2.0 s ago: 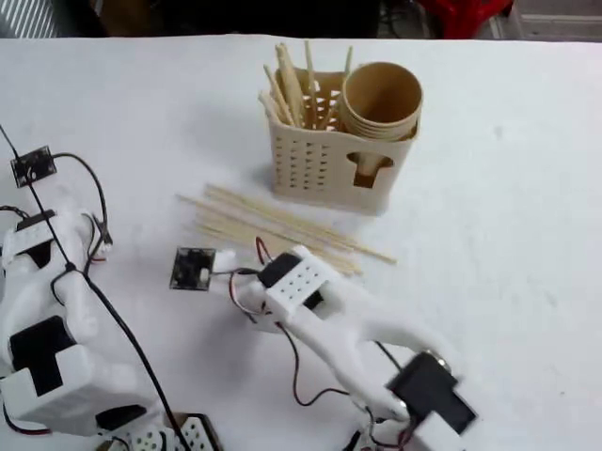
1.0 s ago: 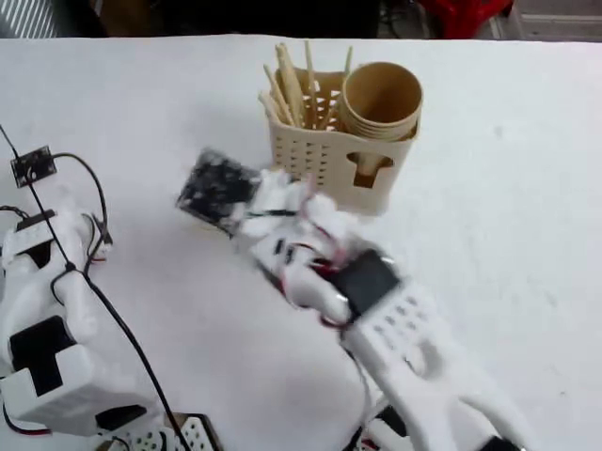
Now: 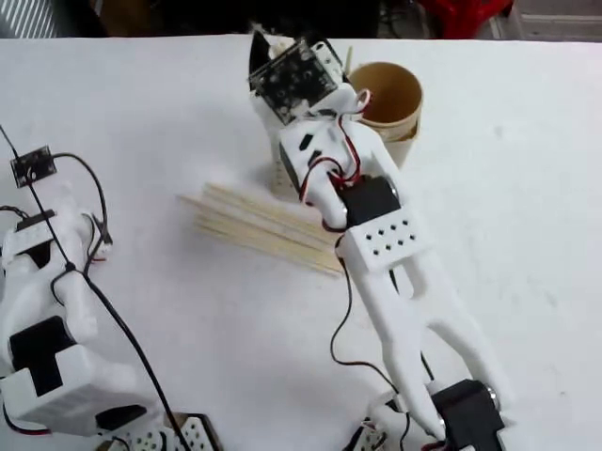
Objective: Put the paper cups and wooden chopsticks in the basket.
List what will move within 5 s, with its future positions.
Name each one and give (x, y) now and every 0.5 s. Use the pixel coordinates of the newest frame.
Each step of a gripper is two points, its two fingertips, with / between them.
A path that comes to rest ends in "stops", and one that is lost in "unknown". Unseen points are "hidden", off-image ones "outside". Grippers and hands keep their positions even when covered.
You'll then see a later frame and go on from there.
wooden chopstick: (280, 68) (293, 99) stops
wooden chopstick: (273, 245) (273, 245) (273, 245) (272, 245) (271, 236) (274, 200) (288, 72) (297, 60) (304, 83) (304, 92) (305, 101)
right gripper: (256, 32)/(288, 38) (252, 162)/(271, 145) (246, 256)/(252, 236) (249, 245)/(253, 236) (254, 234)/(257, 227) (254, 192)/(260, 185) (275, 61)/(286, 57) (288, 33)/(305, 33) (297, 36)/(322, 39) (287, 121)/(304, 115) (277, 206)/(287, 191)

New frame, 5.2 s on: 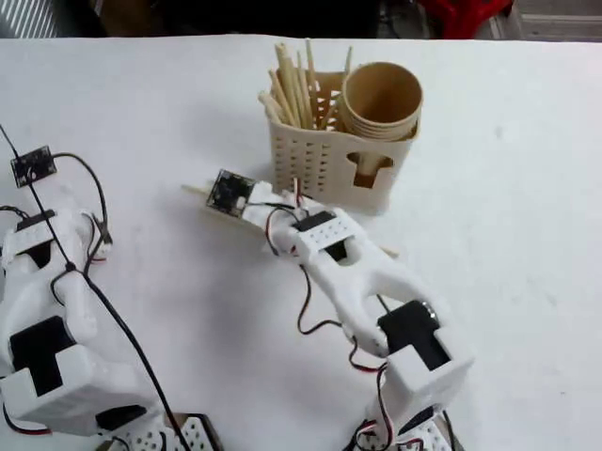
wooden chopstick: (277, 241) (276, 247) (276, 254) stops
wooden chopstick: (260, 214) (254, 242) (249, 269) (248, 274) stops
wooden chopstick: (281, 241) (277, 257) (273, 273) stops
right gripper: (273, 241)/(280, 222) (270, 241)/(278, 223) (268, 242)/(275, 223) (293, 231)/(306, 217) (309, 222)/(324, 214) (319, 220)/(334, 215) (319, 223)/(334, 218) (312, 214)/(331, 210) (297, 231)/(316, 221) (295, 269)/(305, 252) (303, 246)/(314, 231)

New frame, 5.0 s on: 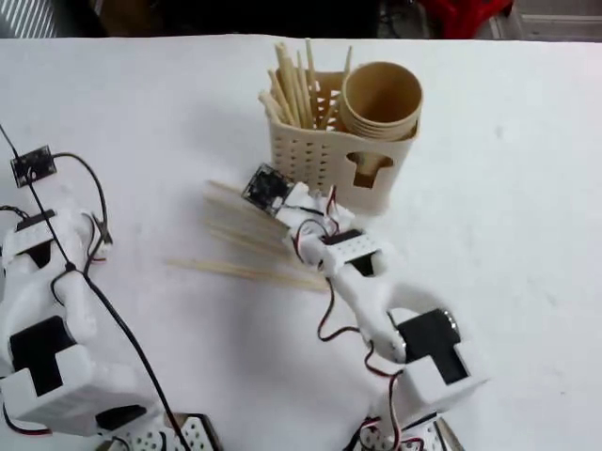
wooden chopstick: (284, 210) (284, 208) (284, 207) (284, 206) (284, 204) (278, 216) (278, 223) (279, 229) (280, 235) (276, 255) (271, 264)
wooden chopstick: (321, 234) (320, 238) (320, 243) (320, 244) (320, 244) (318, 249) (318, 251) (318, 252) (318, 254) (316, 259) (314, 263)
wooden chopstick: (280, 226) (279, 233) (277, 239) (277, 241) (277, 241) (275, 250) (275, 254) (275, 255) (275, 256) (272, 272) (270, 285)
wooden chopstick: (277, 248) (276, 252) (275, 257) (275, 258) (275, 258) (275, 260) (275, 260) (275, 260) (275, 260) (272, 277) (269, 291)
wooden chopstick: (276, 256) (276, 260) (276, 264) (276, 266) (276, 266) (276, 266) (276, 266) (276, 266) (276, 266) (275, 283) (275, 296)
wooden chopstick: (248, 274) (248, 274) (248, 274) (248, 274) (248, 274) (248, 274) (248, 274) (248, 274) (248, 274) (244, 283) (241, 290)
wooden chopstick: (272, 276) (272, 276) (272, 276) (272, 276) (272, 276) (272, 276) (272, 276) (272, 276) (272, 276) (265, 287) (260, 295)
right gripper: (303, 246)/(314, 231) (299, 245)/(309, 230) (295, 245)/(305, 229) (312, 240)/(322, 225) (328, 235)/(340, 222) (297, 257)/(303, 238) (290, 261)/(295, 241) (290, 258)/(295, 241) (291, 256)/(295, 241) (278, 267)/(281, 256) (266, 269)/(268, 260)

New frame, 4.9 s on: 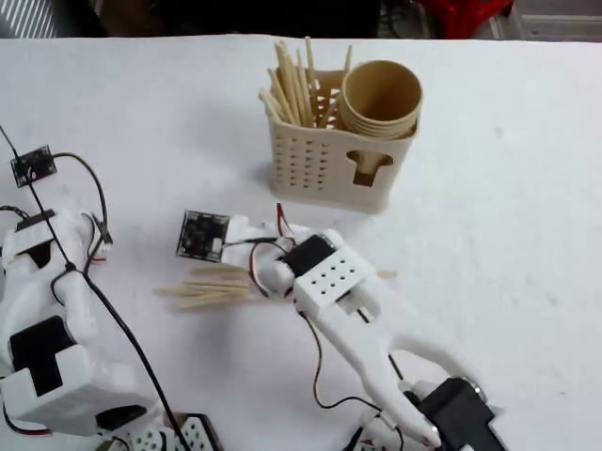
wooden chopstick: (273, 272) (265, 235) (256, 198) (248, 162) (247, 59) (274, 52) (287, 80) hidden (288, 109) stops
right gripper: (267, 276)/(269, 267) (262, 241)/(265, 232) (257, 205)/(261, 197) (252, 169)/(258, 162) (225, 43)/(238, 38) (247, 21)/(264, 18) (251, 37)/(281, 35) (258, 175)/(274, 156) (252, 271)/(257, 247) (255, 287)/(258, 263) (254, 299)/(258, 276)

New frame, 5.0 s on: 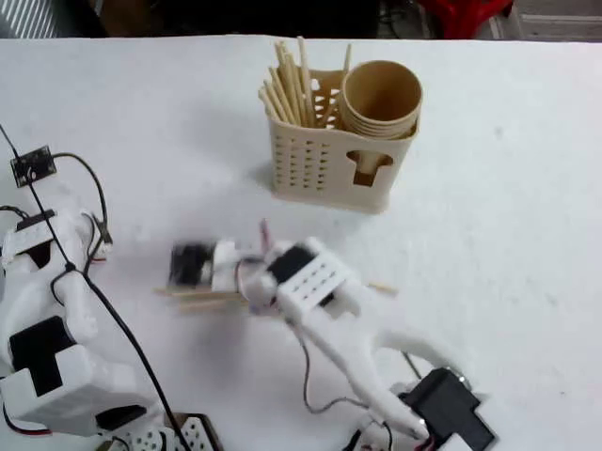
wooden chopstick: (270, 285) (270, 281) (277, 246) (277, 246) (277, 244) (278, 236) stops
wooden chopstick: (269, 291) (269, 287) (273, 263) (273, 263) (273, 263) (273, 263) (273, 263) (273, 263) (273, 261) (274, 255) (277, 248)
wooden chopstick: (275, 296) (275, 291) (277, 276) stops
wooden chopstick: (241, 290) (248, 289) (262, 271) (262, 269) (262, 269) (262, 269) (263, 271) (262, 272) (262, 272) (267, 275) (272, 279)
wooden chopstick: (260, 295) (260, 295) (267, 279) (272, 277) (272, 277) (272, 277) (272, 277) (272, 277) (272, 283) (272, 291) (272, 291)
right gripper: (254, 299)/(258, 276) (255, 297)/(258, 275) (265, 276)/(270, 256) (265, 276)/(270, 257) (265, 275)/(270, 255) (269, 279)/(274, 257) (266, 275)/(272, 254) (266, 273)/(272, 253) (268, 275)/(274, 256) (275, 269)/(280, 247) (279, 258)/(285, 236)

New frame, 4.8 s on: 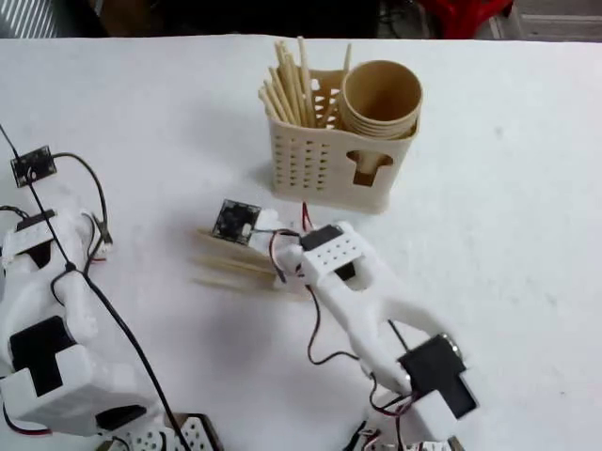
wooden chopstick: (309, 270) (309, 270) (309, 270) (309, 270) (309, 270) (309, 270) (309, 270) (309, 270) (311, 270) (323, 272) (327, 272)
wooden chopstick: (278, 236) (278, 236) (278, 236) (278, 221) (271, 169) (263, 56) (277, 76) (291, 96) (296, 103) (296, 103) hidden
wooden chopstick: (277, 250) (277, 244) (277, 243) (277, 243) (277, 243) (277, 243) (277, 243) (277, 243) (270, 235) (245, 196) (251, 103)
right gripper: (283, 267)/(289, 244) (273, 245)/(279, 224) (269, 241)/(272, 229) (268, 222)/(271, 214) (258, 165)/(263, 158) (245, 30)/(258, 28) (242, 119)/(252, 110) (240, 209)/(247, 191) (241, 235)/(244, 227) (244, 204)/(249, 197) (247, 101)/(257, 96)

